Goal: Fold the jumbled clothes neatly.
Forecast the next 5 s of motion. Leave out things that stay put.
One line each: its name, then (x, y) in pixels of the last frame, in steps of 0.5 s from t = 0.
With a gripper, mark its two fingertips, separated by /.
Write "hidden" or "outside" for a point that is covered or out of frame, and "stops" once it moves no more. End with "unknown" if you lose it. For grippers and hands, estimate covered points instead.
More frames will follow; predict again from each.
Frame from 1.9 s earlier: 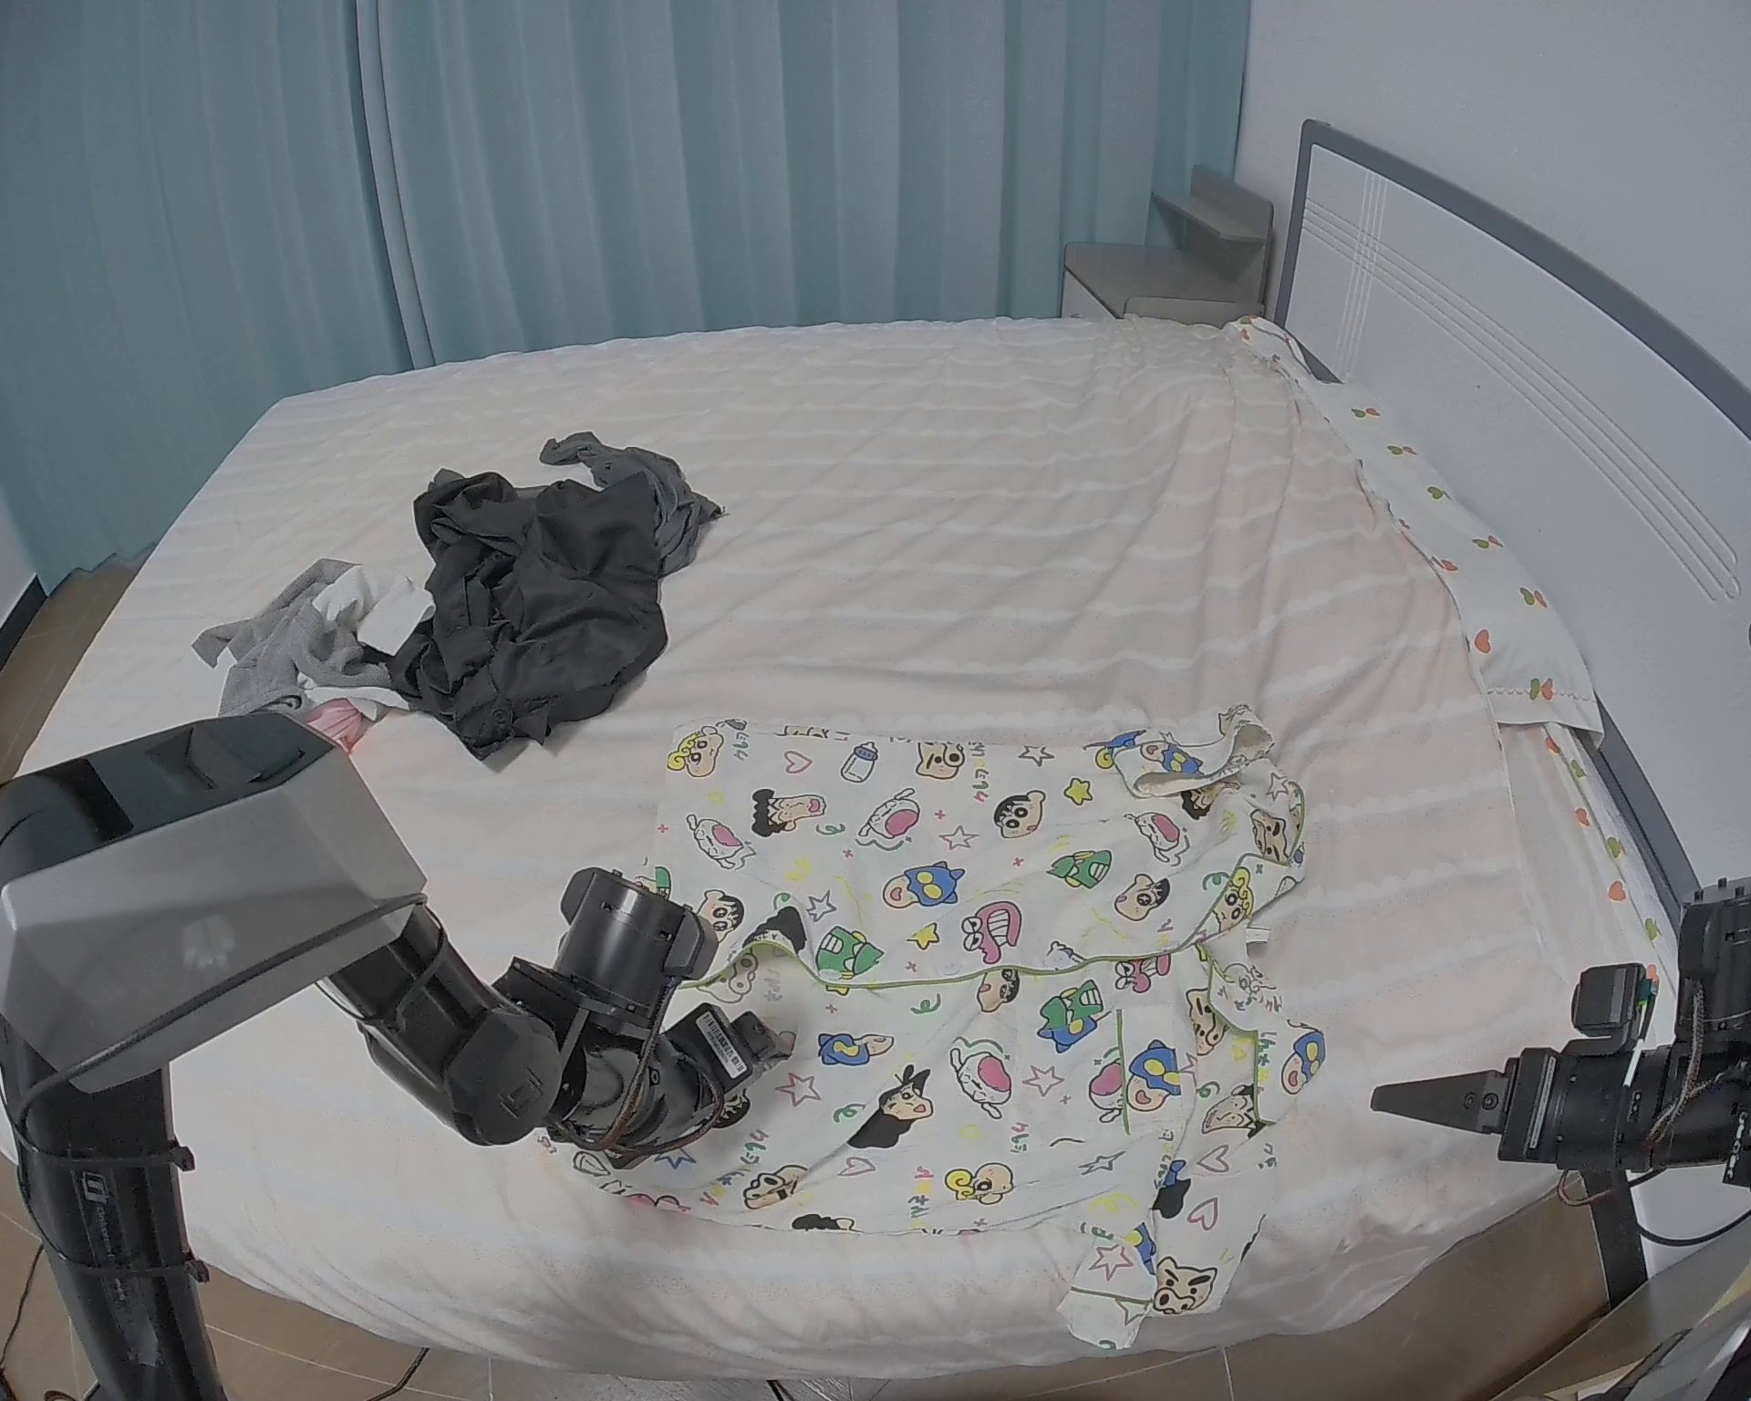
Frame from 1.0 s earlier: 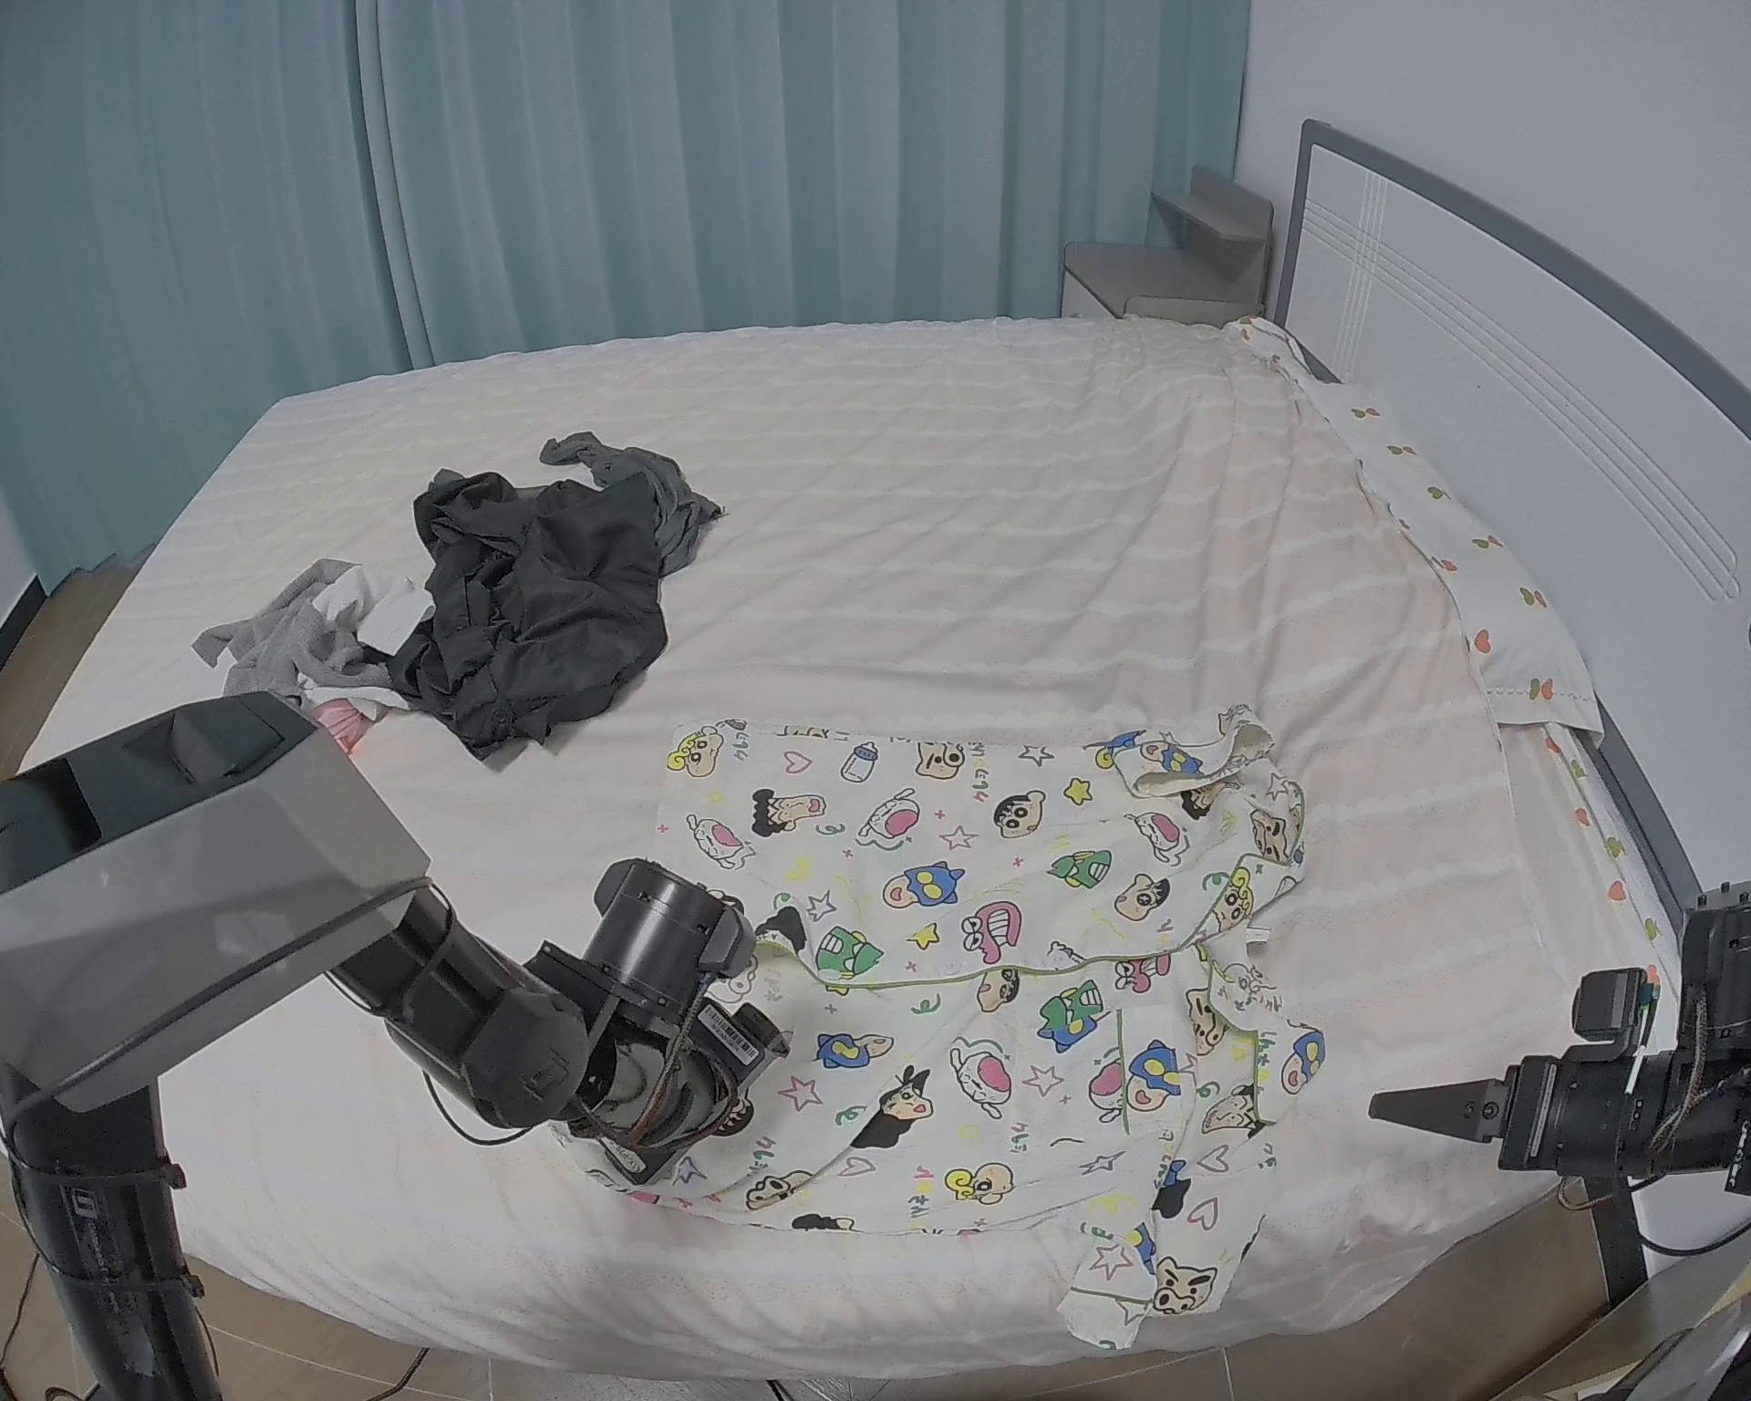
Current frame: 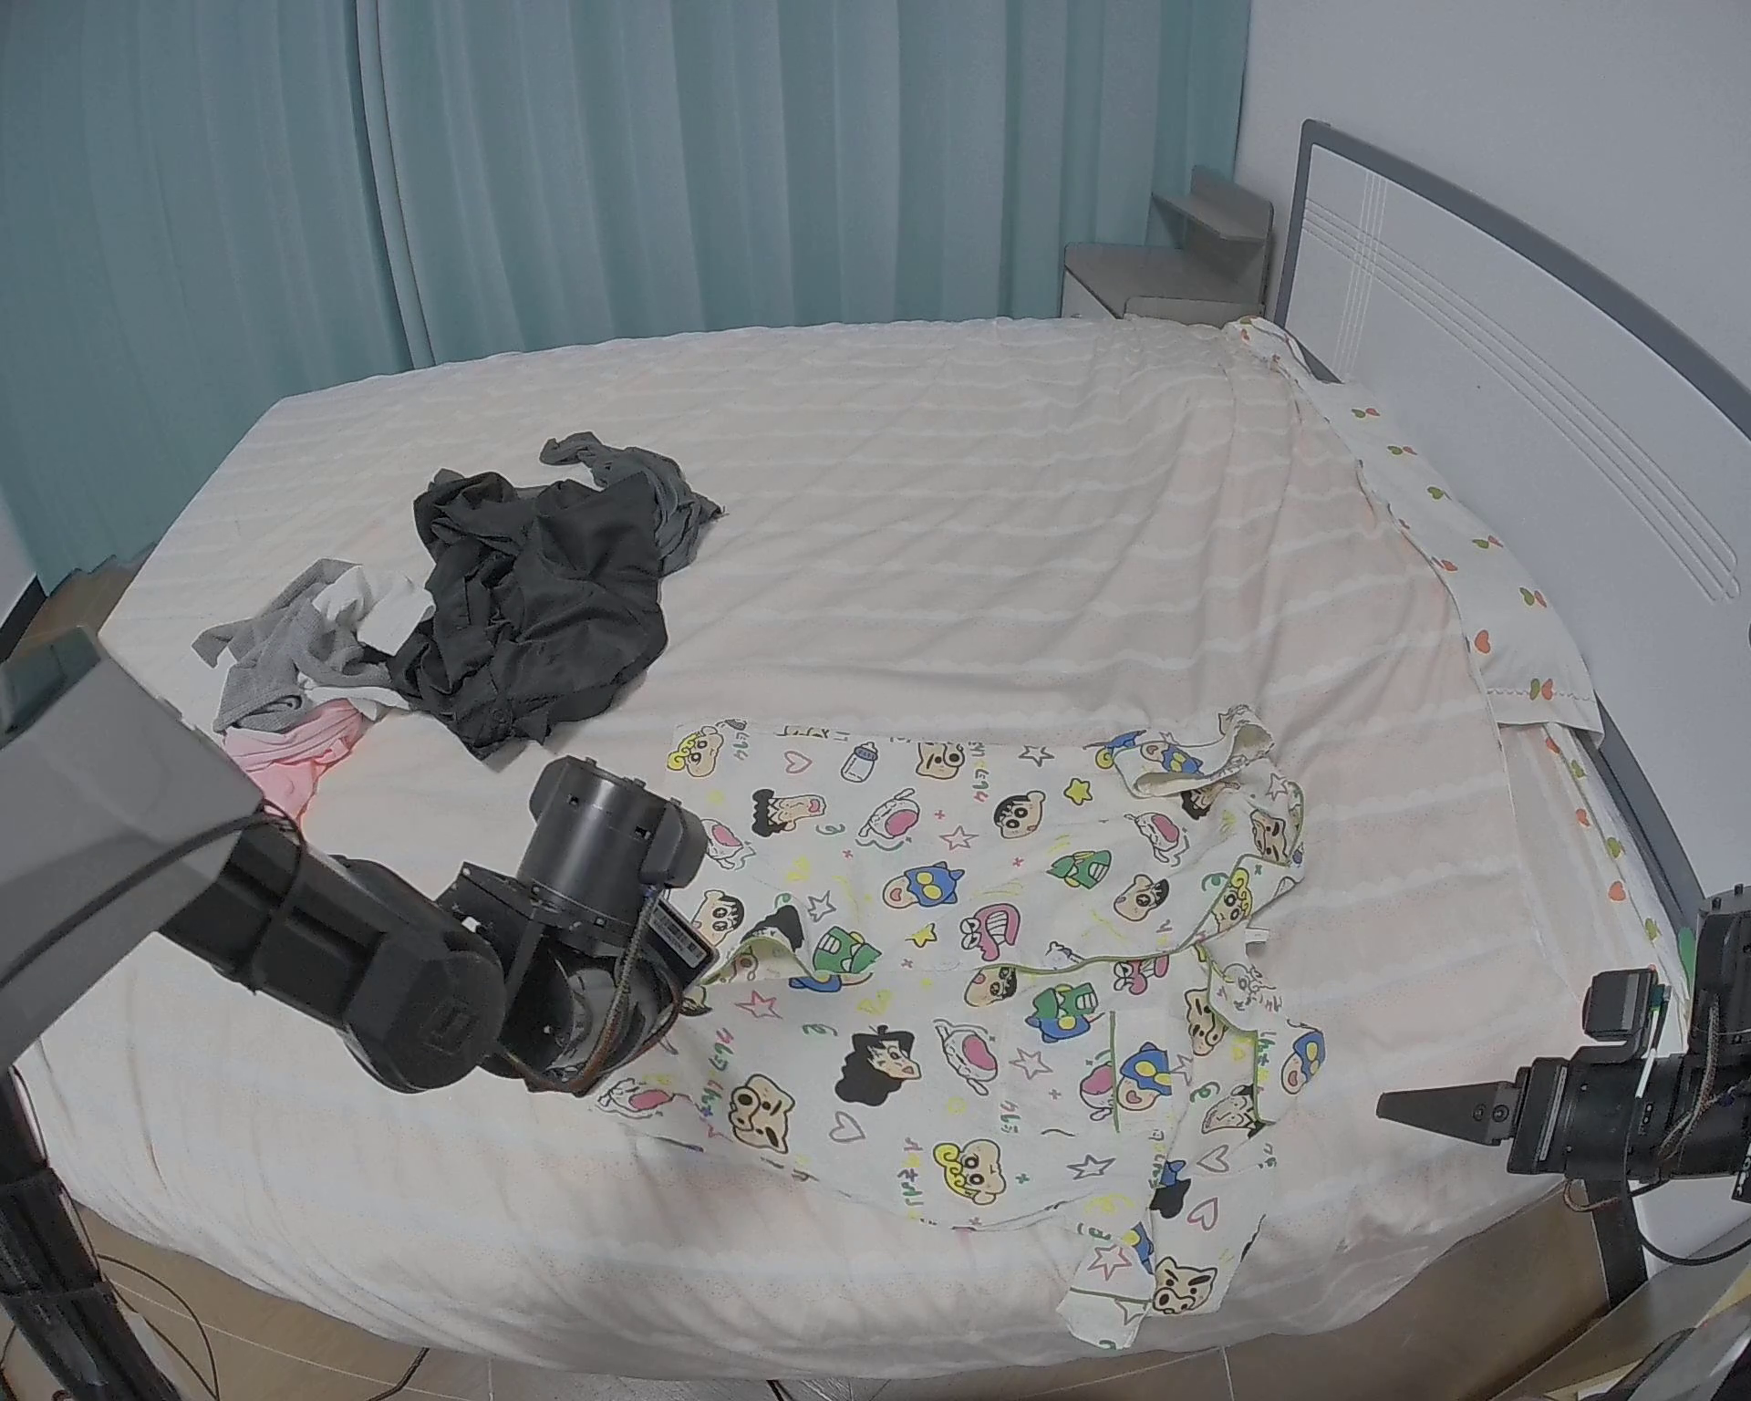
robot's left gripper: (647, 980)/(652, 975) (624, 992)/(628, 988) (533, 1010)/(642, 931) (467, 1070)/(554, 984) (392, 1148)/(439, 1049) (388, 1150)/(432, 1048) (390, 1154)/(435, 1052) (394, 1161)/(438, 1059) stops
robot's right gripper: (1383, 1092)/(1451, 1100) (1385, 1085)/(1453, 1095) (1377, 1032)/(1447, 1057) (1309, 890)/(1387, 947) (1151, 838)/(1248, 890) (1117, 860)/(1217, 909) (1173, 879)/(1270, 930) (1064, 877)/(1170, 921) (1022, 884)/(1134, 925) (1178, 862)/(1270, 933) (1262, 928)/(1355, 977)

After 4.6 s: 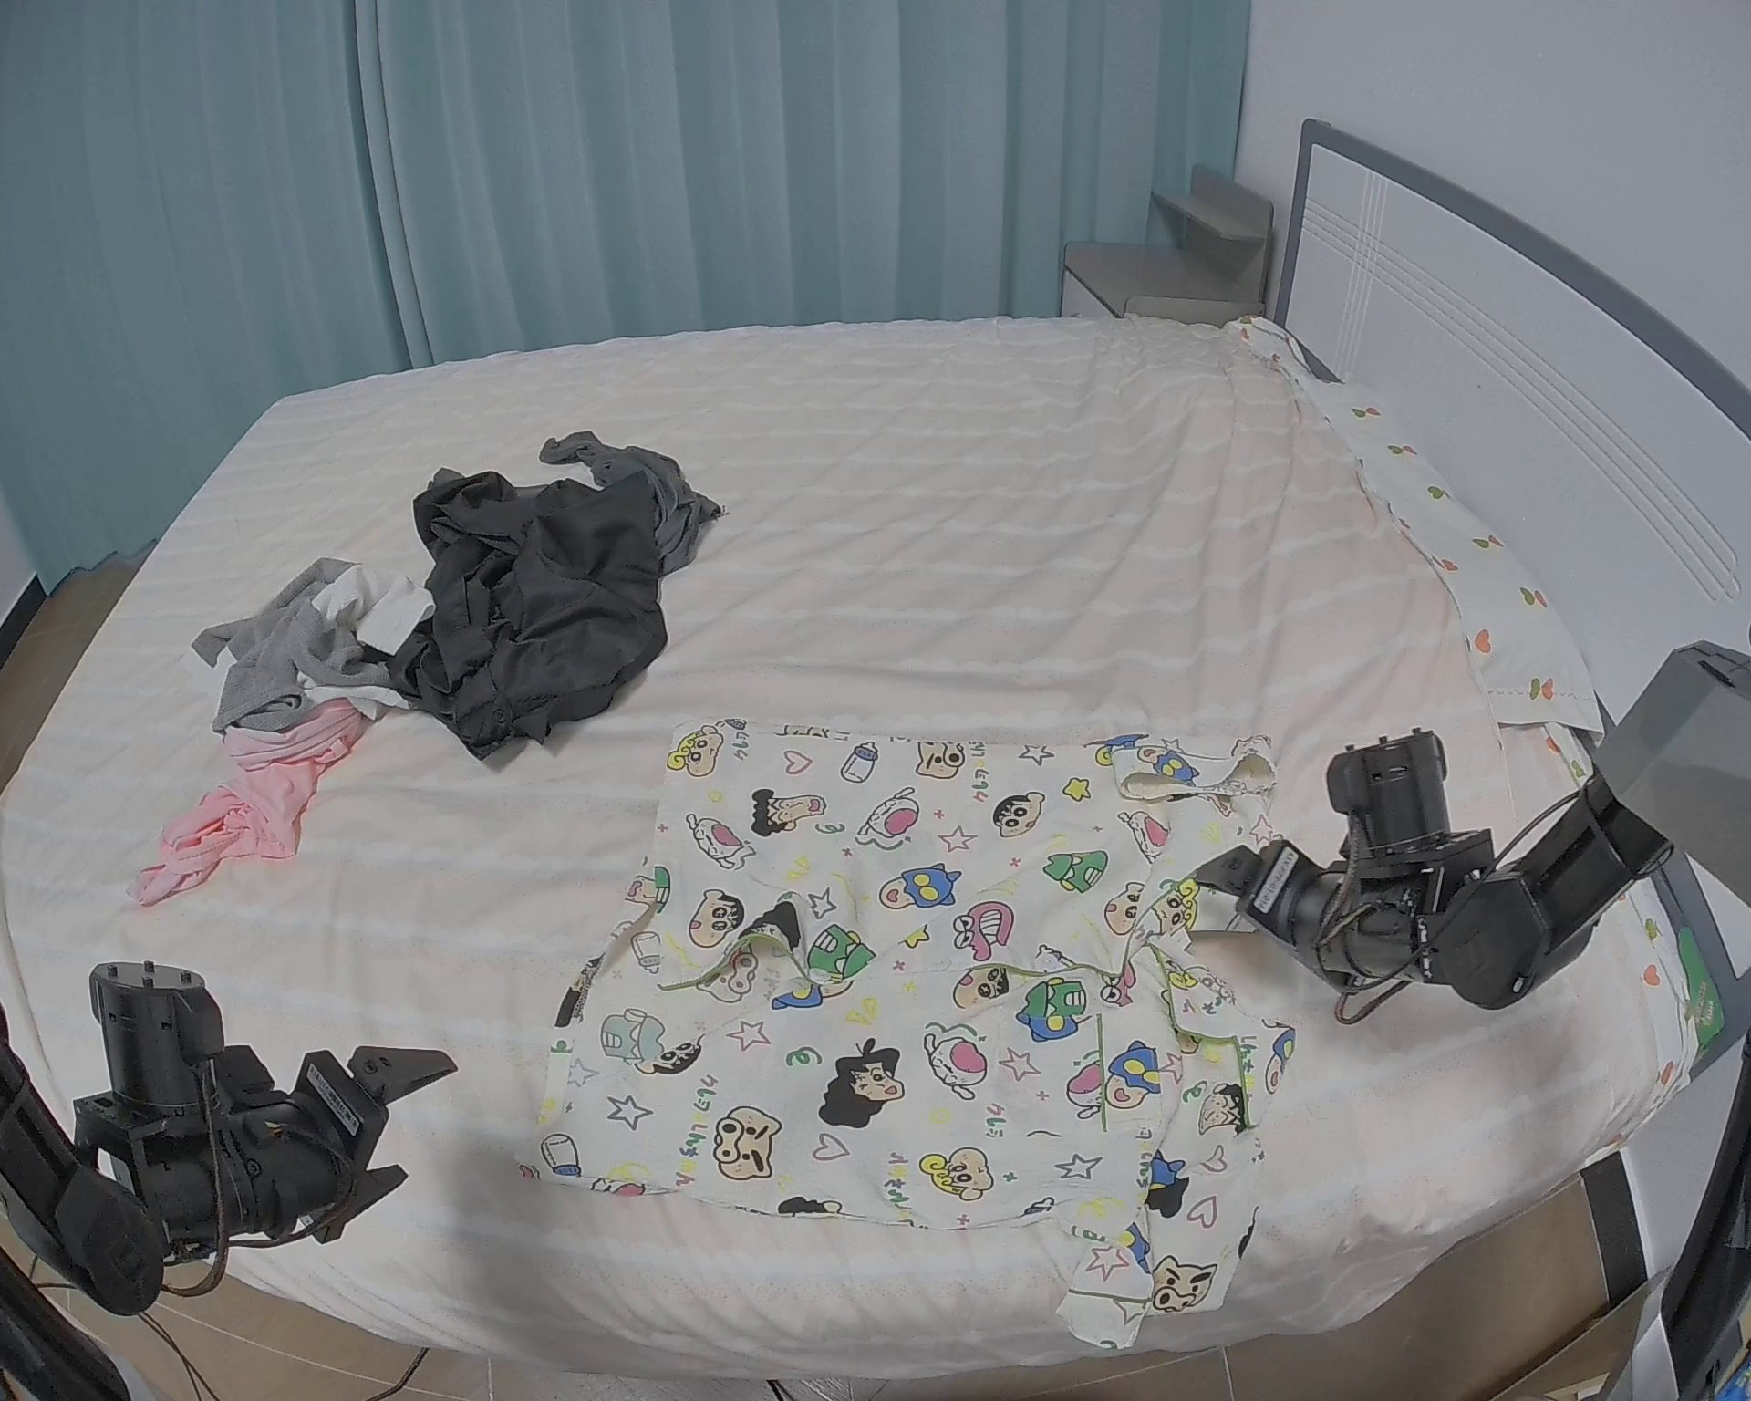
robot's right gripper: (1212, 869)/(1301, 941) (1251, 934)/(1345, 978) (1153, 939)/(1257, 969) (1123, 925)/(1234, 952) (1161, 965)/(1179, 970) (1196, 956)/(1200, 958) (1237, 969)/(1252, 976) (1178, 973)/(1278, 1037) (1207, 940)/(1269, 1046) (1214, 964)/(1271, 1055) (1241, 1011)/(1244, 1016)

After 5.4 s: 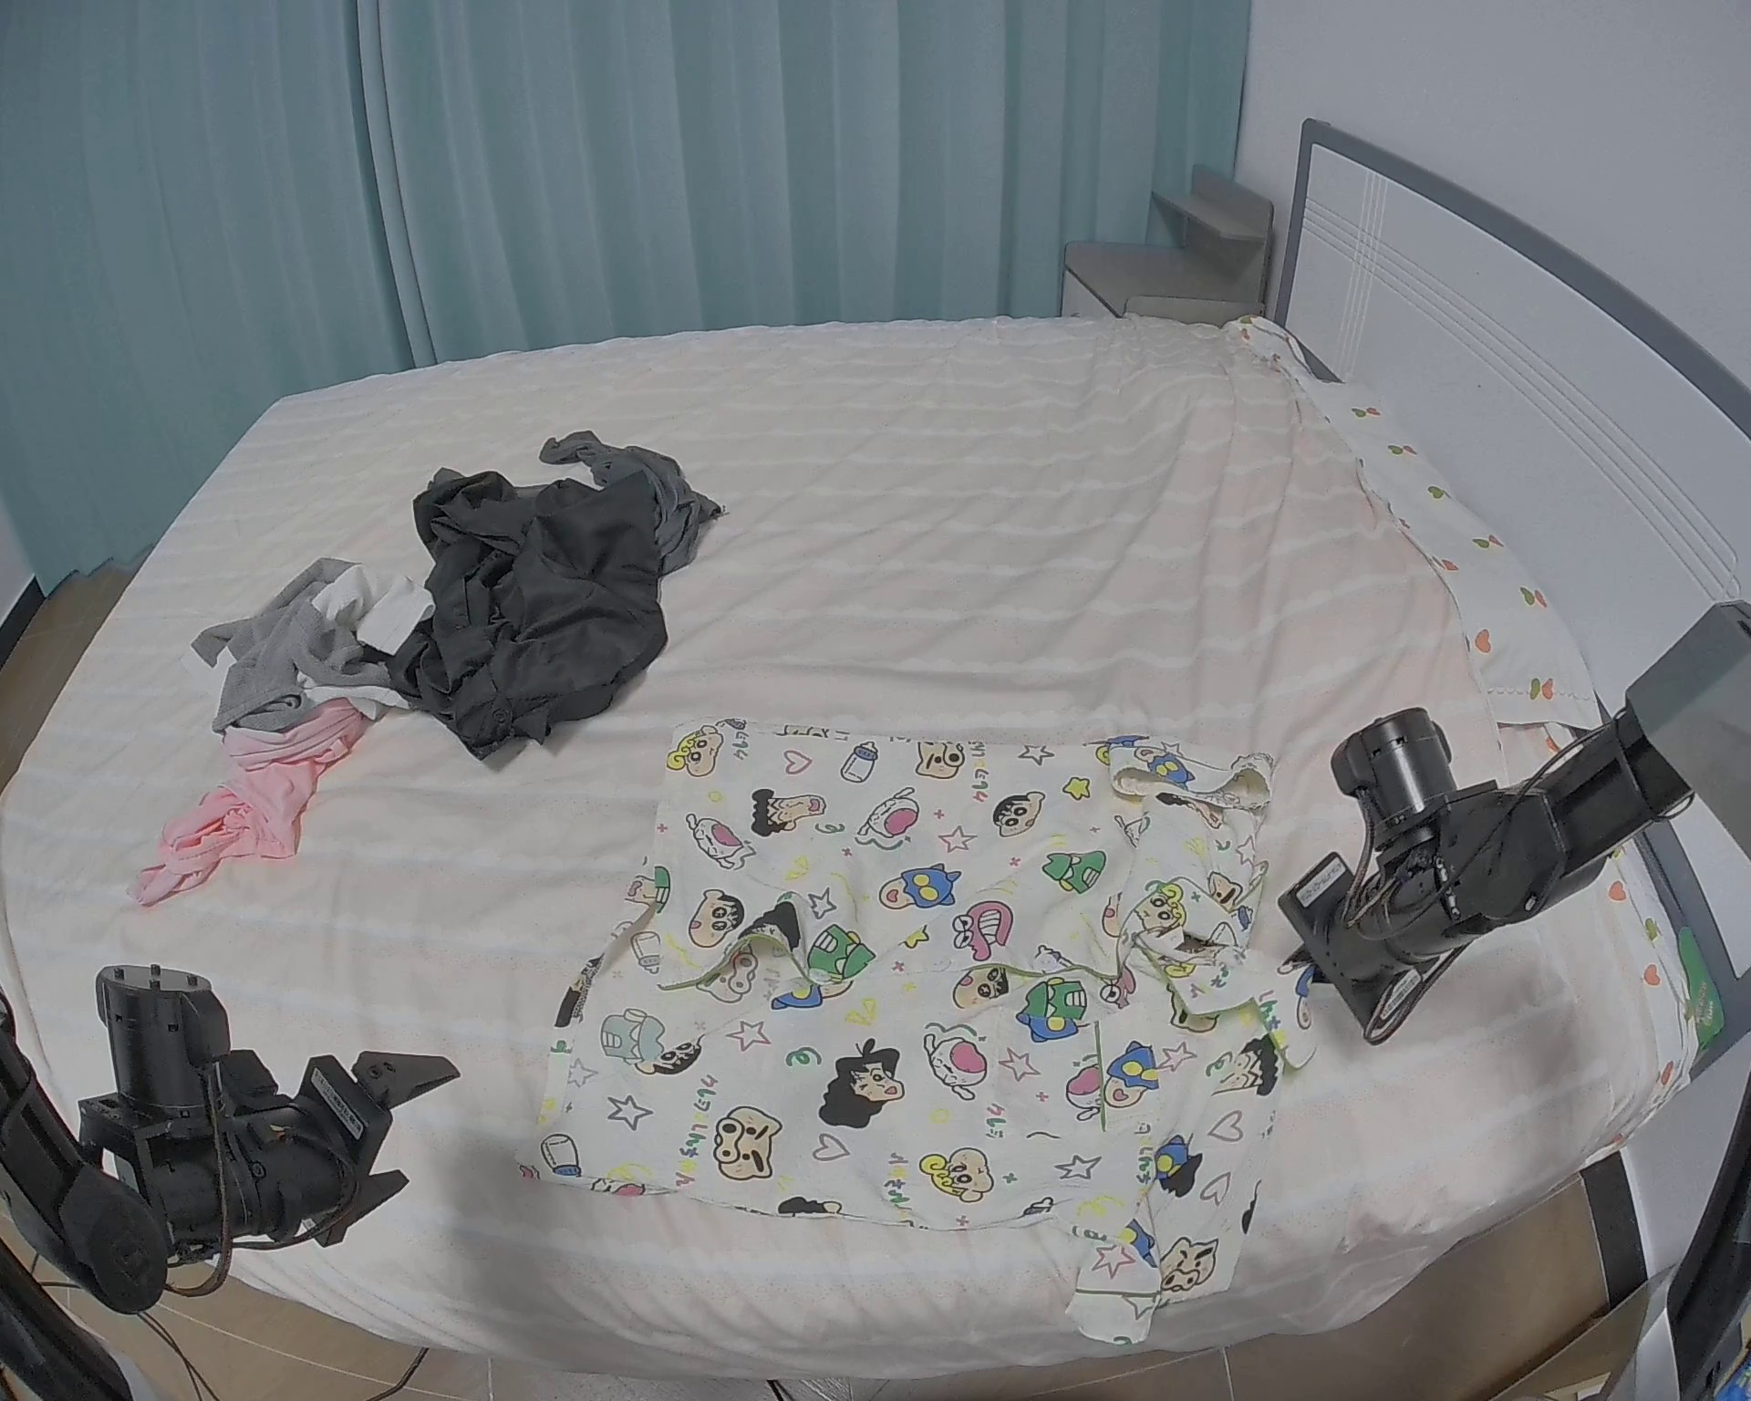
white cartoon-print shirt: (944, 988) (966, 982) (977, 980) stops
robot's left gripper: (400, 1173)/(445, 1070) (399, 1173)/(445, 1070) (400, 1172)/(446, 1070) (455, 1166)/(515, 1073) (569, 1094)/(660, 1007) (603, 1087)/(697, 1008) (660, 1062)/(679, 1045) (640, 973)/(644, 970) (629, 1066)/(672, 1031) (615, 1093)/(713, 1013) (642, 1113)/(720, 1048)
robot's right gripper: (1293, 948)/(1296, 953) (1370, 907)/(1374, 912) (1424, 962)/(1427, 966) (1402, 946)/(1463, 1006) (1379, 934)/(1455, 1009) (1365, 960)/(1445, 1027) (1371, 978)/(1449, 1046) stops

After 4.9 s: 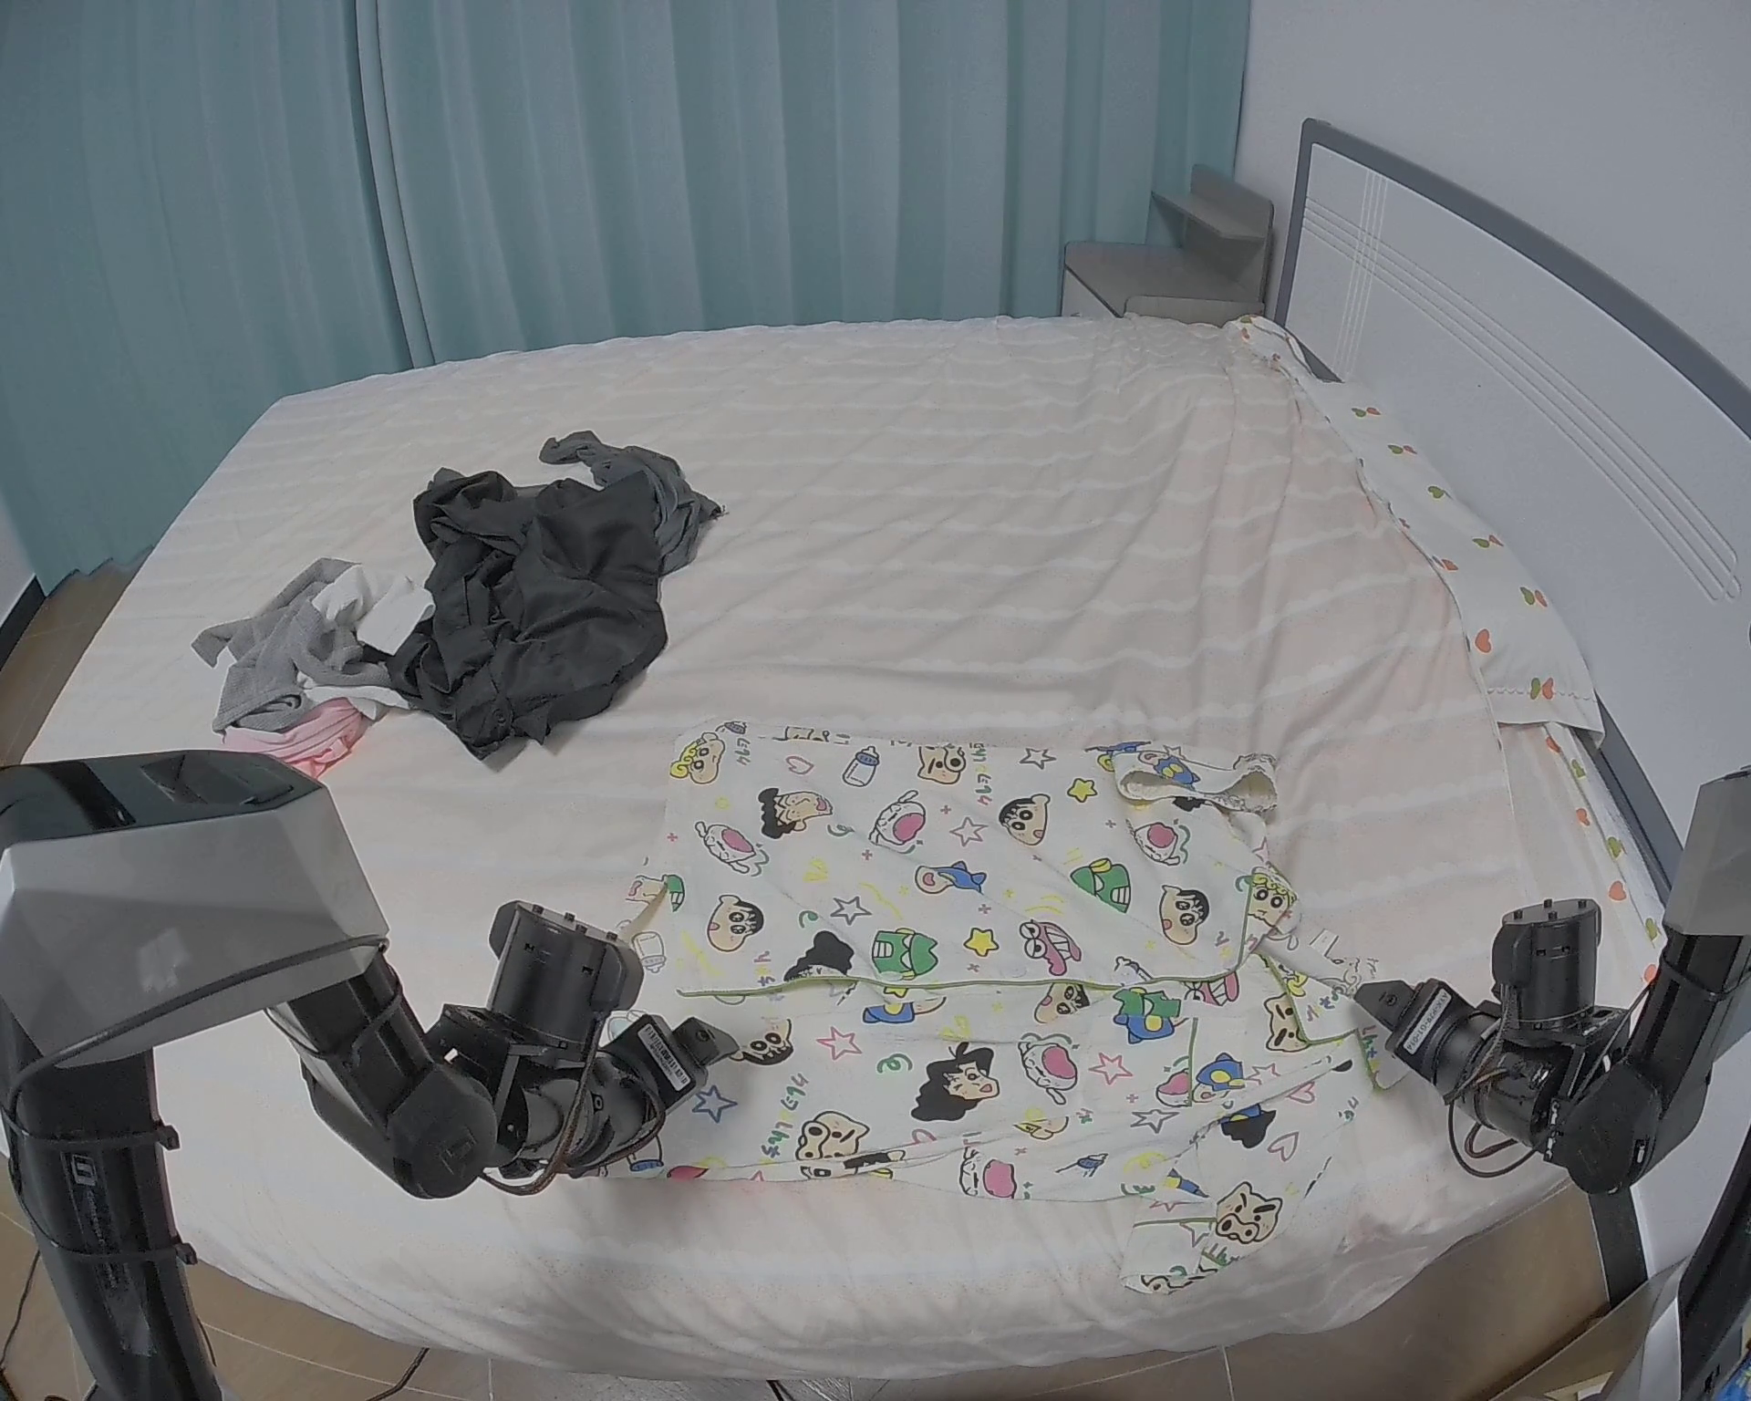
white cartoon-print shirt: (982, 980) (982, 980) (980, 978) (978, 974) (976, 973) (975, 976) (972, 1008) (973, 1050) stops
robot's left gripper: (629, 1122)/(726, 1042) (667, 1073)/(672, 1069) (634, 1007)/(639, 1003) (601, 961)/(606, 958) (548, 973)/(633, 906) (507, 996)/(583, 903) (494, 1028)/(542, 910) (492, 1039)/(541, 921) (506, 1062)/(560, 947) stops
robot's right gripper: (1364, 982)/(1443, 1049) (1364, 982)/(1443, 1048) (1368, 959)/(1446, 1027) (1369, 957)/(1446, 1026) (1371, 892)/(1443, 967) (1297, 726)/(1356, 820) (1257, 693)/(1303, 804) (1190, 736)/(1244, 844) (1146, 766)/(1201, 872) (1134, 729)/(1187, 831) (1176, 576)/(1221, 673)

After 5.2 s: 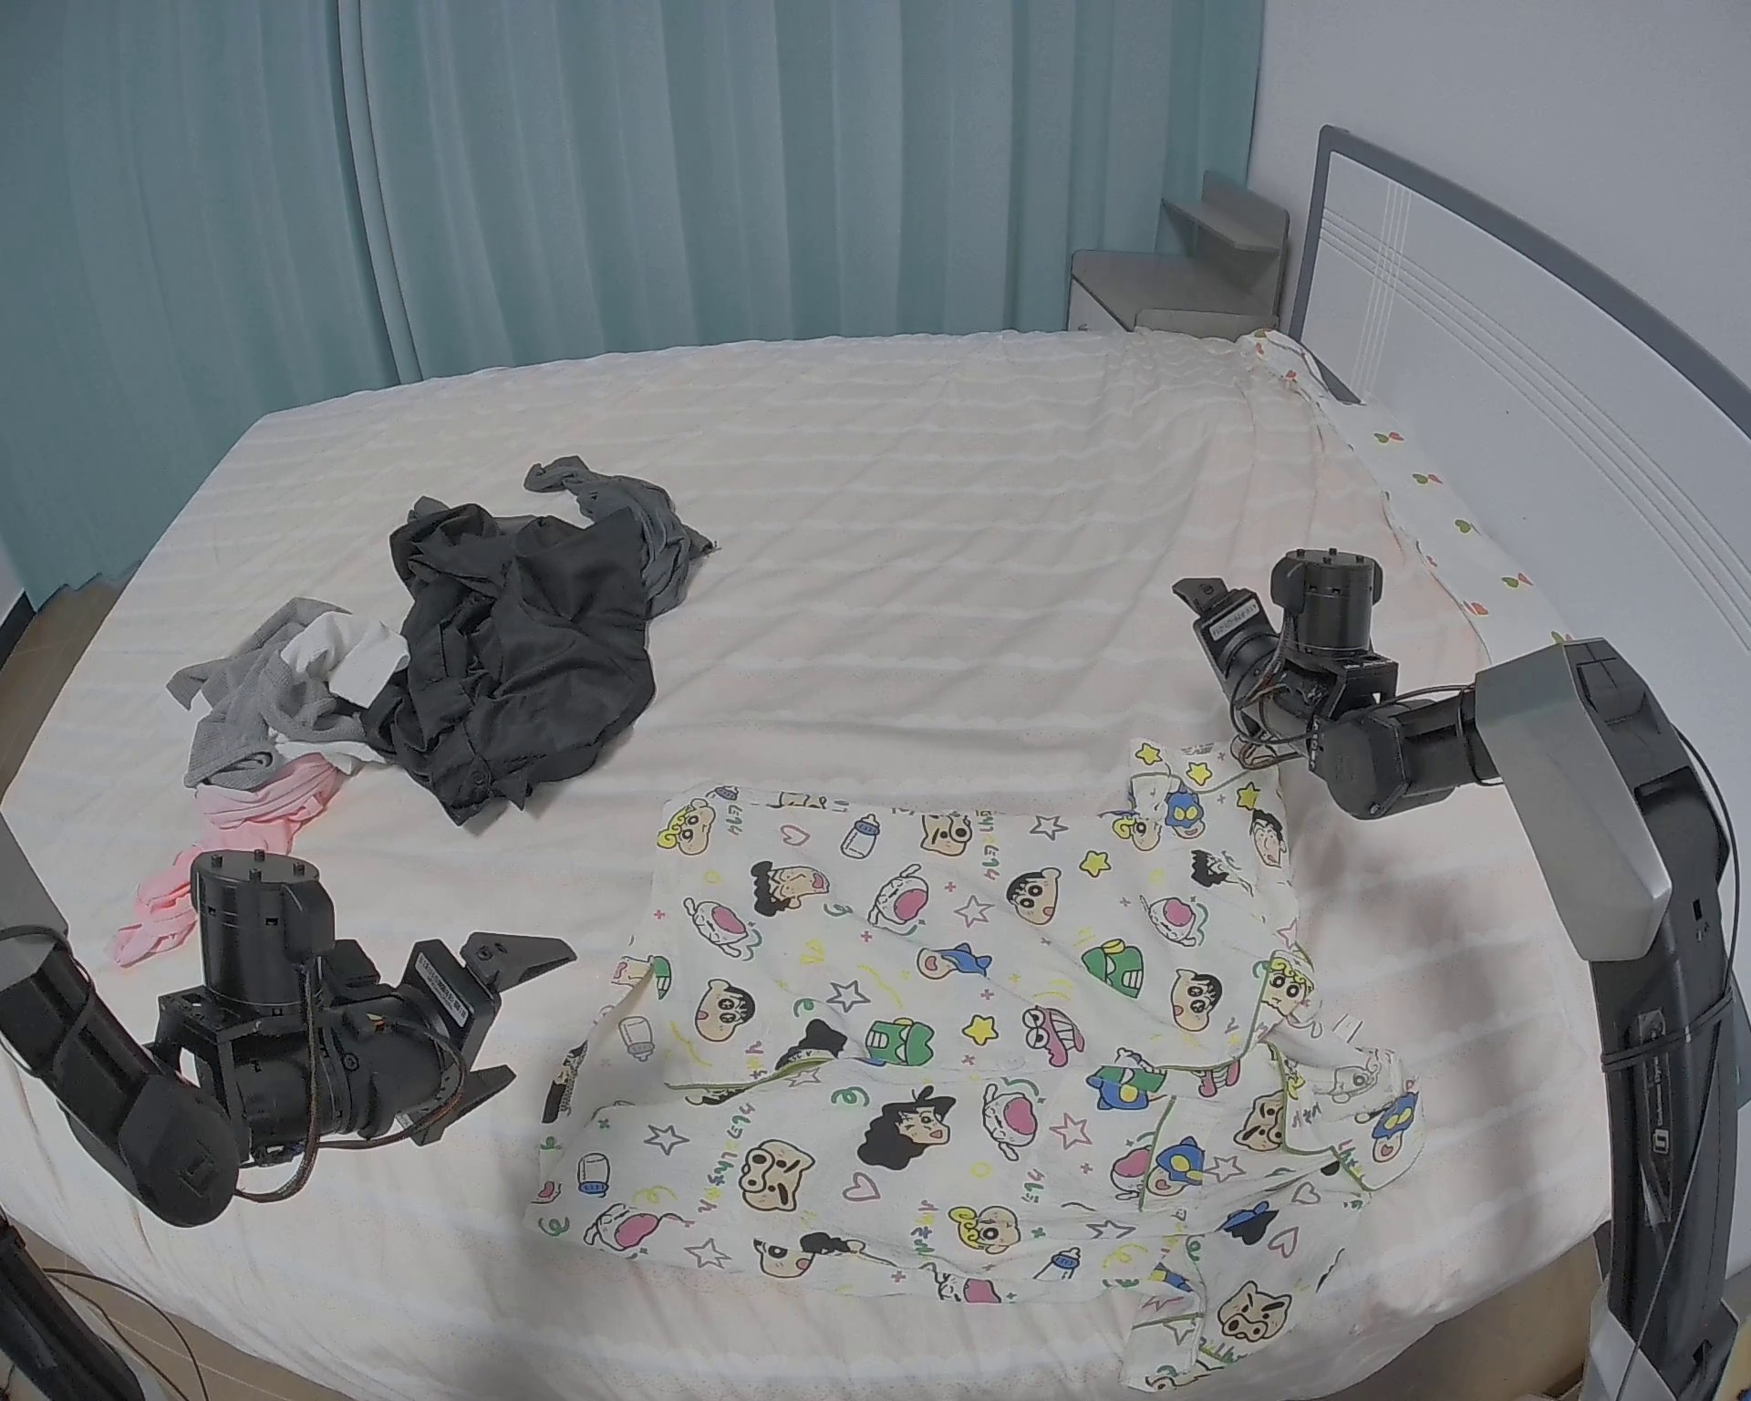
white cartoon-print shirt: (980, 1054) (980, 1051) (976, 959) (974, 905) (974, 900) (974, 900) (974, 900) (976, 904) (978, 908) stops
robot's left gripper: (507, 1067)/(561, 952) (525, 1082)/(583, 969) (552, 1113)/(615, 1003) (567, 1130)/(632, 1025) (574, 1119)/(639, 1019) (575, 1128)/(642, 1029) (572, 1126)/(640, 1027) (565, 1119)/(632, 1020) (581, 1106)/(664, 1016) (592, 1075)/(678, 988) (635, 1020)/(651, 1004)
robot's right gripper: (1184, 588)/(1231, 685) (1258, 710)/(1318, 810) (1374, 902)/(1441, 982) (1290, 969)/(1369, 1023) (1256, 1098)/(1344, 1132) (1215, 1131)/(1306, 1145) (1178, 1110)/(1253, 1135) (1221, 1132)/(1226, 1134) (1261, 1169)/(1265, 1170) stops

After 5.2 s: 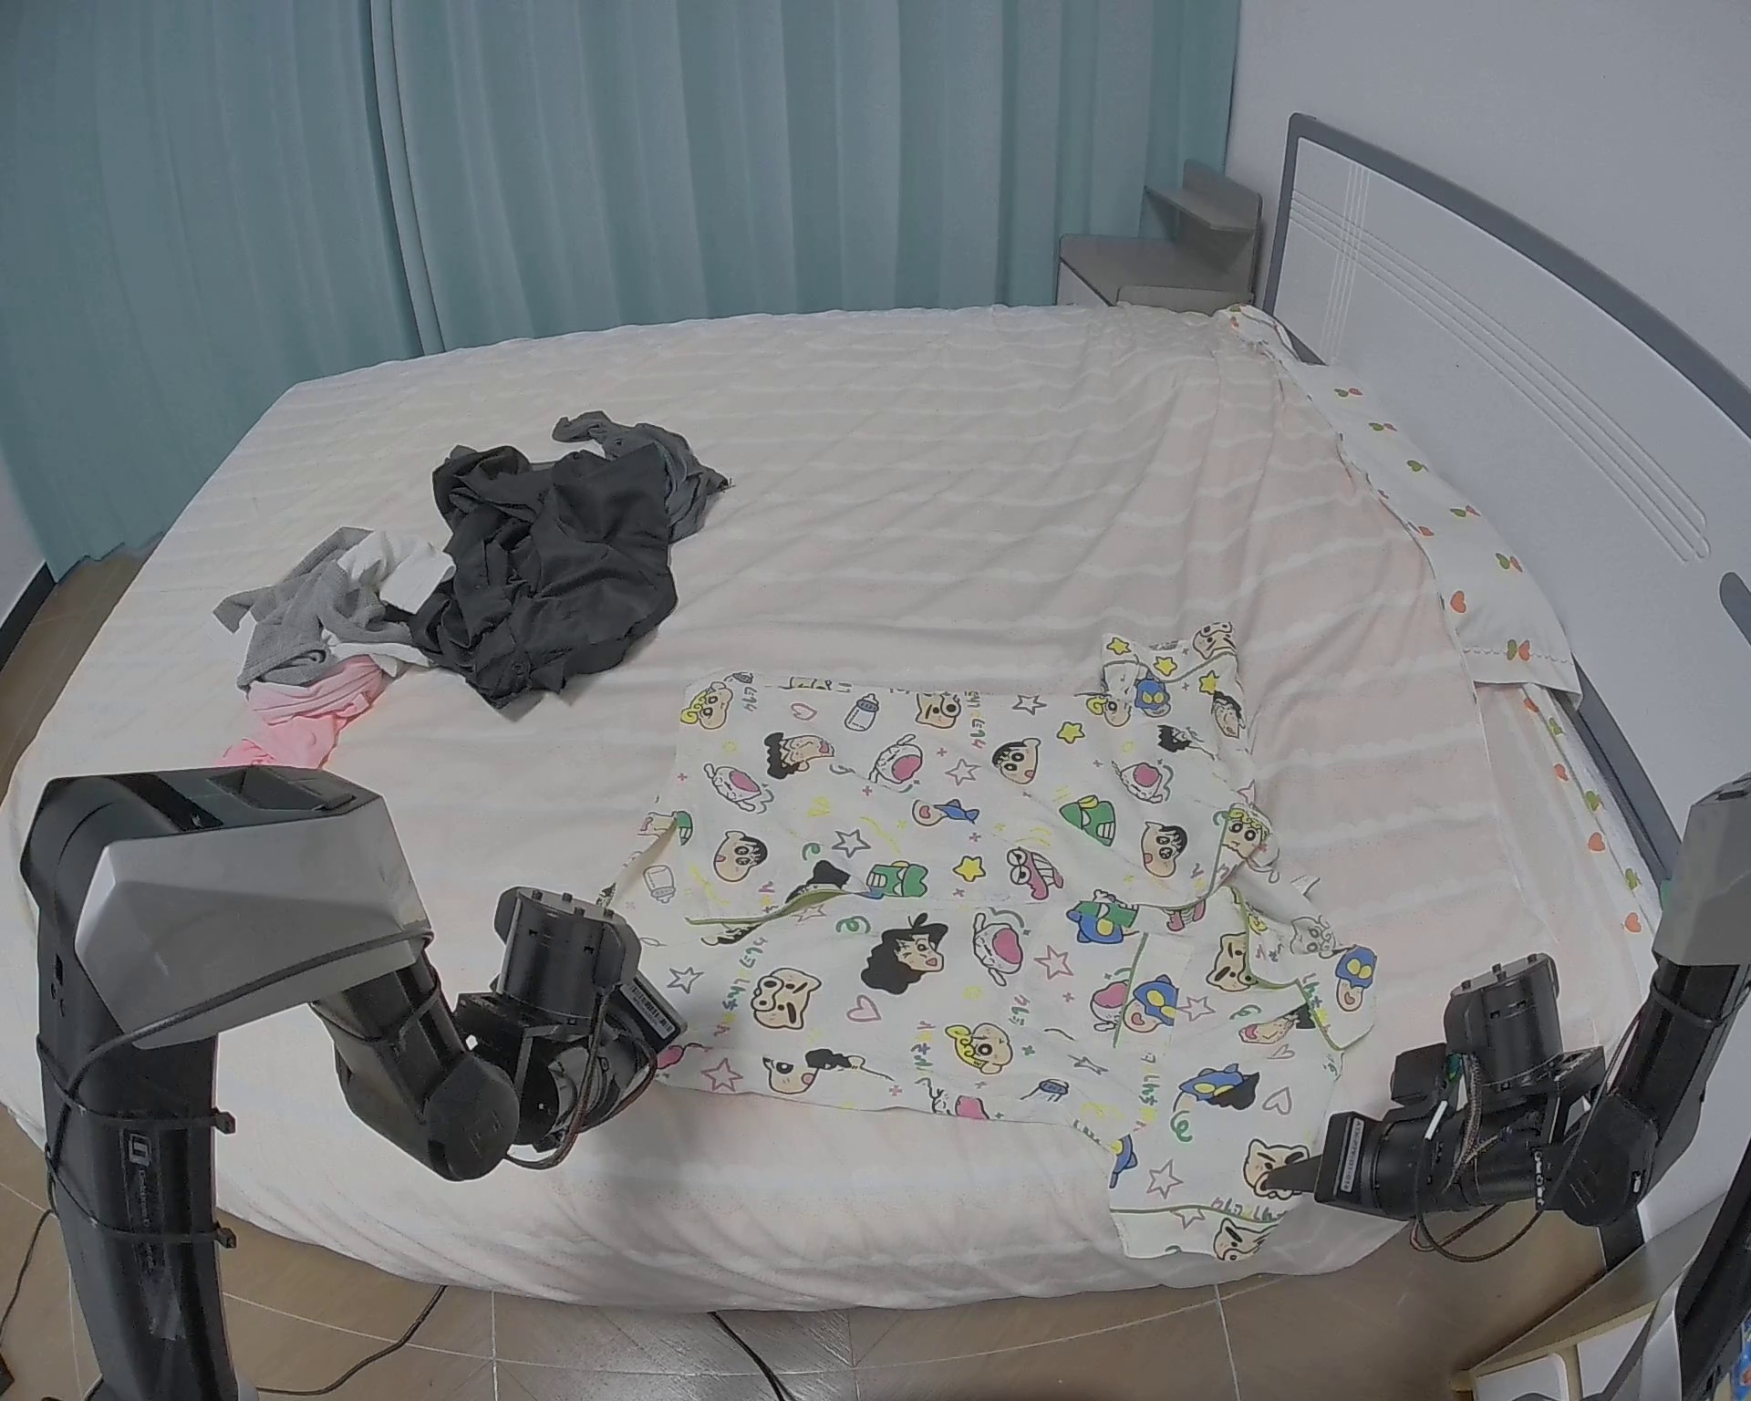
white cartoon-print shirt: (985, 917) (985, 925) (983, 930) (982, 930) (984, 930) (986, 930) (983, 939) (972, 959) (962, 986) (959, 998) (958, 1001)
robot's left gripper: (638, 1028)/(643, 1024) (604, 1050)/(609, 1045) (582, 1083)/(587, 1079) (555, 1072)/(600, 1036) (549, 1045)/(645, 986) (613, 1045)/(667, 1015) (618, 1048)/(623, 1045) (592, 1075)/(597, 1073) (574, 1153)/(580, 1150) (575, 1185)/(581, 1183) (605, 1057)/(610, 1053)
robot's right gripper: (1270, 1166)/(1274, 1167) (1288, 1167)/(1292, 1168) (1295, 1175)/(1299, 1177) (1295, 1175)/(1299, 1176) (1294, 1175)/(1298, 1176) (1293, 1177)/(1297, 1178) (1295, 1176)/(1298, 1177) (1306, 1210)/(1310, 1210) (1311, 1240)/(1316, 1240) (1309, 1262)/(1314, 1262) (1313, 1092)/(1316, 1093)

